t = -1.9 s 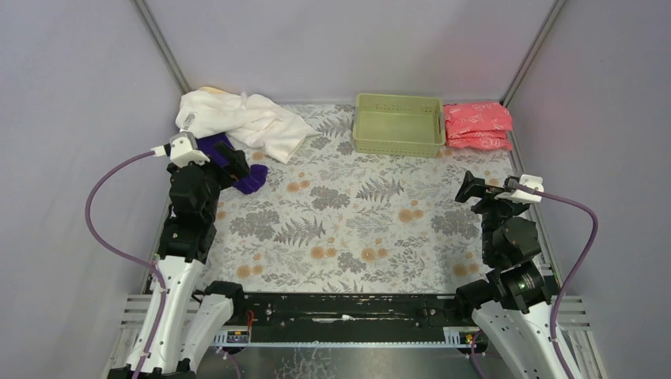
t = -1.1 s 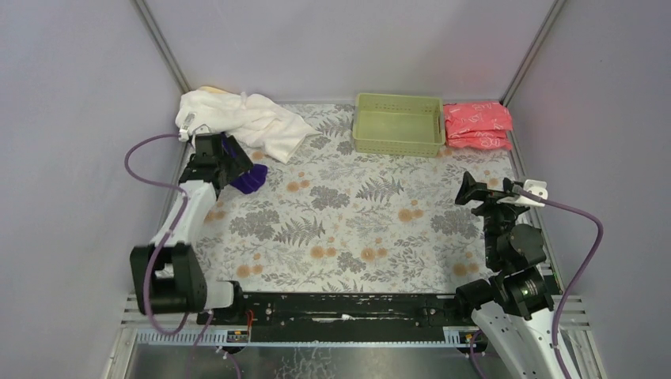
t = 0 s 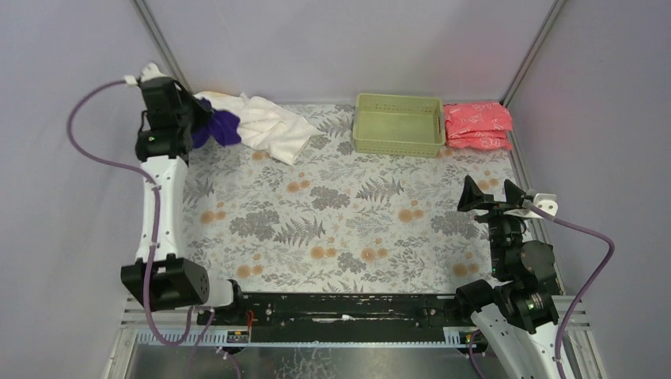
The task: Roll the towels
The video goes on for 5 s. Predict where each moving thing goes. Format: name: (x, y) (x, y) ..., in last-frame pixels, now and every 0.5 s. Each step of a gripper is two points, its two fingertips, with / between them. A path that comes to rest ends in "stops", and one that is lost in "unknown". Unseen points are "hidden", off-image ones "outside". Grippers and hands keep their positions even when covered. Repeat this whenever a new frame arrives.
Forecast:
purple towel: (215, 125) (300, 169) (357, 203) (362, 210) stops
robot's left gripper: (204, 108)/(206, 107) (299, 96)/(307, 93) (323, 149)/(349, 146) (294, 170)/(321, 171) (289, 183)/(310, 194) (290, 184)/(304, 196) (293, 174)/(304, 184) (296, 179)/(304, 187) (295, 174)/(303, 182) stops
robot's right gripper: (468, 175)/(504, 178) (467, 175)/(503, 178) (452, 172)/(486, 173) (436, 176)/(468, 175) (434, 177)/(466, 176) stops

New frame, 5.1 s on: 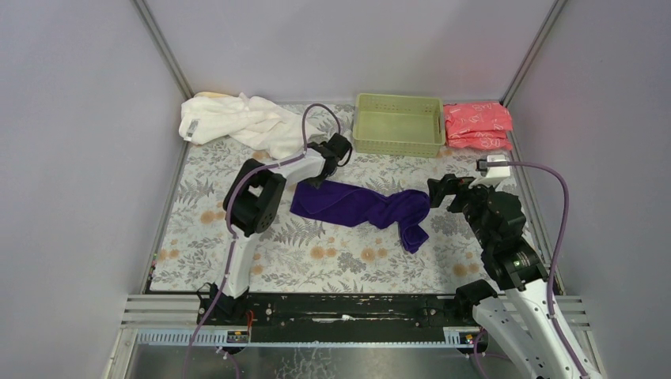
purple towel: (361, 208) (355, 201) (349, 203) (340, 199) (333, 191) (328, 200) (325, 206) (321, 206) (324, 216) stops
robot's left gripper: (298, 178)/(299, 179) (283, 163)/(284, 163) (265, 179)/(266, 179) (248, 175)/(249, 175) (223, 173)/(224, 173) stops
robot's right gripper: (429, 179)/(460, 177) (412, 181)/(441, 181) (398, 193)/(421, 194) (403, 189)/(403, 189) (391, 192)/(407, 189) (400, 202)/(423, 199) (404, 193)/(422, 191) (399, 198)/(399, 198) (385, 248)/(398, 244) (388, 238)/(402, 232) (374, 246)/(390, 237)

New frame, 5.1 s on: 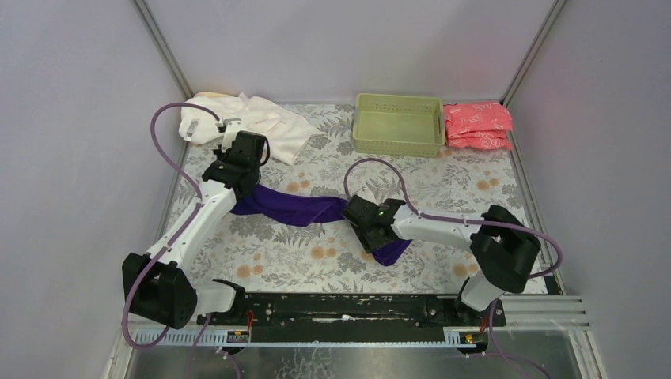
purple towel: (326, 217) (326, 217) (326, 217) (325, 217) (324, 217) (330, 211) (335, 191) (336, 175) (338, 225) (345, 205) (345, 197)
robot's left gripper: (221, 173)/(223, 173) (221, 173)/(222, 173) (222, 173)/(223, 173) (222, 174)/(223, 174) (223, 174)/(224, 174) (219, 173)/(220, 173) (206, 135)/(207, 134) (174, 143)/(176, 143) (223, 171)/(225, 170) (241, 159)/(242, 159) (237, 154)/(238, 154)
robot's right gripper: (372, 245)/(388, 236) (374, 244)/(391, 234) (386, 242)/(402, 233) (392, 245)/(403, 239) (393, 254)/(399, 250) (404, 229)/(404, 229) (447, 159)/(447, 159) (493, 163)/(493, 163) (457, 187)/(457, 187) (456, 170)/(456, 170) (451, 152)/(451, 152)

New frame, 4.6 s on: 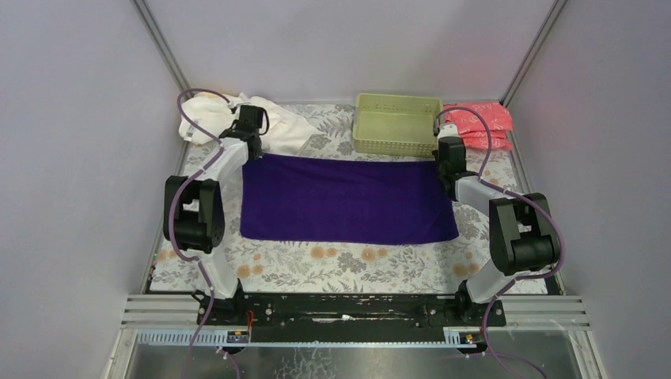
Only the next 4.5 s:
robot's left gripper: (242, 155)/(243, 155) (233, 154)/(234, 154) (228, 156)/(229, 156) (226, 174)/(227, 174) (230, 202)/(231, 202) (229, 212)/(236, 208) (229, 210)/(244, 199) (249, 208)/(262, 199) (253, 186)/(266, 177) (240, 190)/(256, 177)
robot's right gripper: (454, 165)/(454, 165) (451, 153)/(451, 153) (446, 158)/(446, 158) (453, 176)/(453, 176) (454, 202)/(454, 202) (454, 205)/(458, 205) (444, 196)/(472, 201) (423, 187)/(446, 196) (435, 167)/(453, 180) (436, 175)/(454, 186)

